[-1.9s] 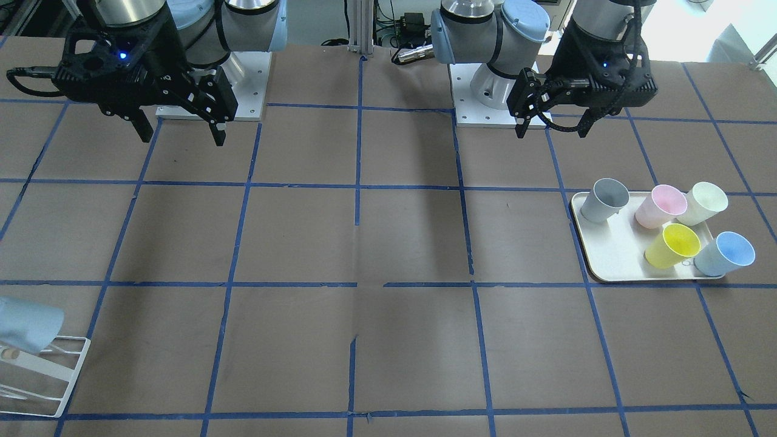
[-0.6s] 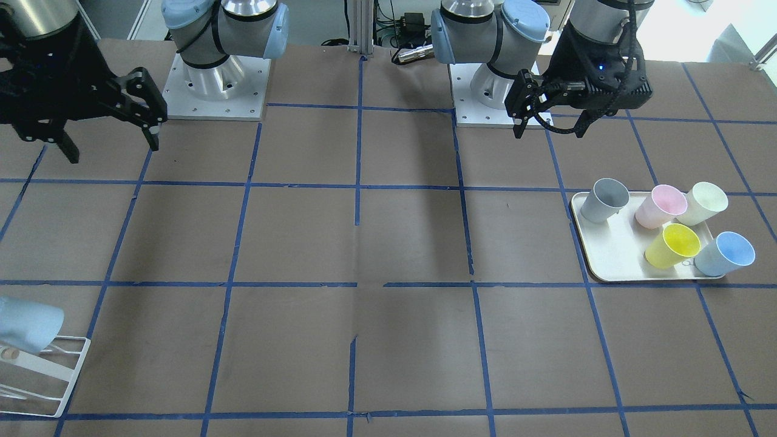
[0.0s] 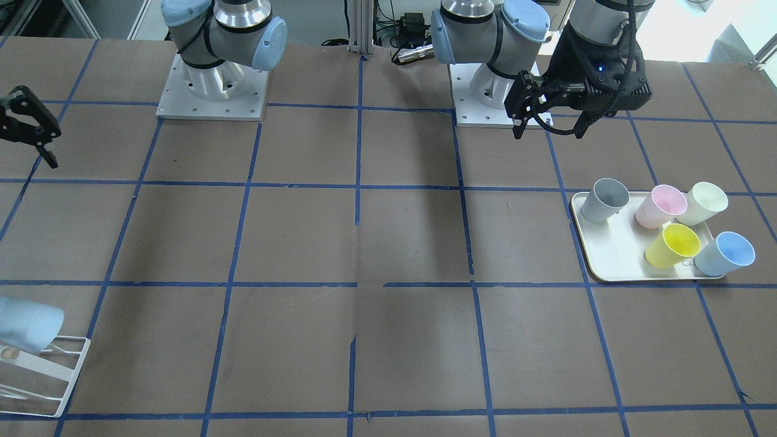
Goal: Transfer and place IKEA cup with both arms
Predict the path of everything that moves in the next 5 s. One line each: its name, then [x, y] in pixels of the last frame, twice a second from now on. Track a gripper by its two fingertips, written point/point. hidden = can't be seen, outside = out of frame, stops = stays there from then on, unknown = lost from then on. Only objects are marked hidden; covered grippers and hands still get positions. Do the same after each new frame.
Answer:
robot's left gripper: [574, 135]/[519, 136] [574, 135]/[519, 136] [574, 135]/[519, 136] [574, 136]/[519, 137] [574, 136]/[519, 137] [572, 142]/[517, 143] [553, 148]/[500, 141] [530, 153]/[480, 139] [506, 153]/[460, 135] [495, 154]/[454, 133] [475, 154]/[440, 129]
robot's right gripper: [52, 167]/outside [36, 217]/outside [46, 266]/outside [44, 291]/outside [44, 301]/outside [43, 302]/outside [43, 303]/outside [43, 300]/outside [42, 297]/outside stops

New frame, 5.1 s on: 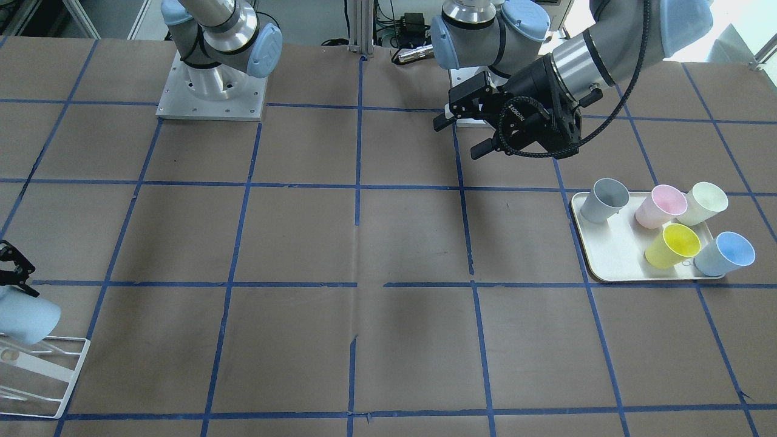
light blue plastic cup: [22, 314] [27, 281] [32, 247] [75, 216] [130, 187] [185, 158] [226, 143] [268, 127] [304, 114] [318, 108] [332, 101]
robot's left gripper: [470, 154]/[436, 128] [459, 151]/[430, 124] [447, 150]/[423, 119] [414, 138]/[403, 103] [399, 133]/[399, 98] [395, 132]/[398, 98] [384, 123]/[390, 86] [377, 120]/[382, 81] [362, 110]/[366, 69] [354, 102]/[359, 59] [352, 97]/[358, 54]
robot's right gripper: [34, 294]/outside [29, 266]/outside [38, 225]/outside [84, 202]/[49, 234] [146, 174]/[125, 203] [184, 139]/[179, 165] [211, 115]/[212, 136] [262, 107]/[260, 130] [314, 93]/[310, 118] [337, 79]/[331, 106] [343, 77]/[337, 104]

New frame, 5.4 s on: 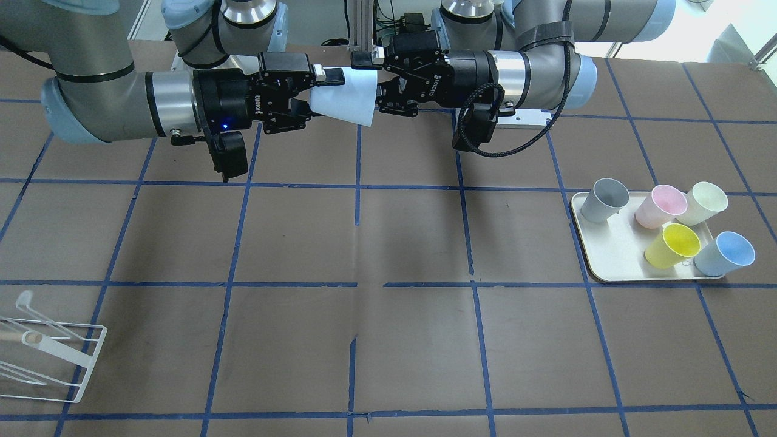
light blue plastic cup: [344, 96] [346, 94] [348, 93] [369, 107] [408, 137] [479, 163] [556, 188] [612, 212] [625, 231] [636, 248] [631, 249]
robot's left gripper: [350, 94]/[355, 56] [344, 79]/[346, 67] [345, 74]/[346, 68] [353, 75]/[353, 73] [403, 121]/[403, 119] [470, 173]/[469, 172] [548, 195]/[547, 195] [604, 198]/[602, 198] [619, 221]/[618, 220] [626, 238]/[624, 237] [626, 239]/[625, 239]
robot's right gripper: [343, 77]/[337, 104] [342, 70]/[336, 99] [338, 69]/[331, 101] [315, 84]/[310, 115] [297, 91]/[285, 126] [281, 132]/[247, 157] [257, 171]/[205, 185] [231, 179]/[172, 178] [220, 170]/[158, 167] [218, 165]/[154, 162] [217, 164]/[153, 162]

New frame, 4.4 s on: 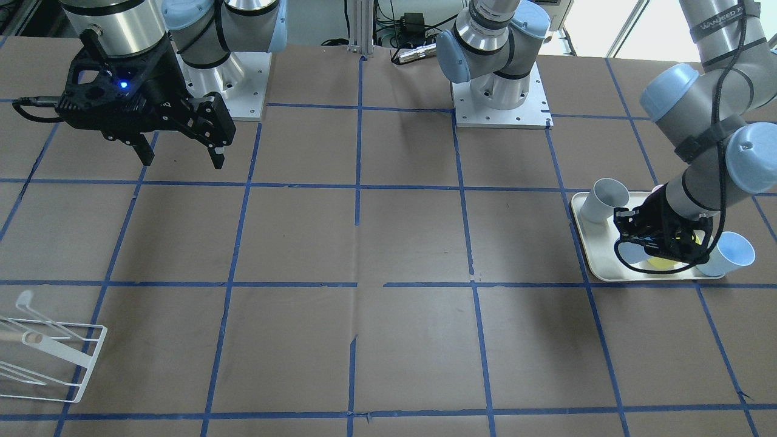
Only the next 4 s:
robot's left gripper: [625, 237]/[623, 237] [627, 239]/[626, 239] [621, 241]/[619, 241] [615, 244]/[611, 243] [636, 240]/[602, 232] [664, 221]/[618, 211] [633, 185]/[578, 174] [578, 145]/[522, 138] [562, 131]/[508, 124]

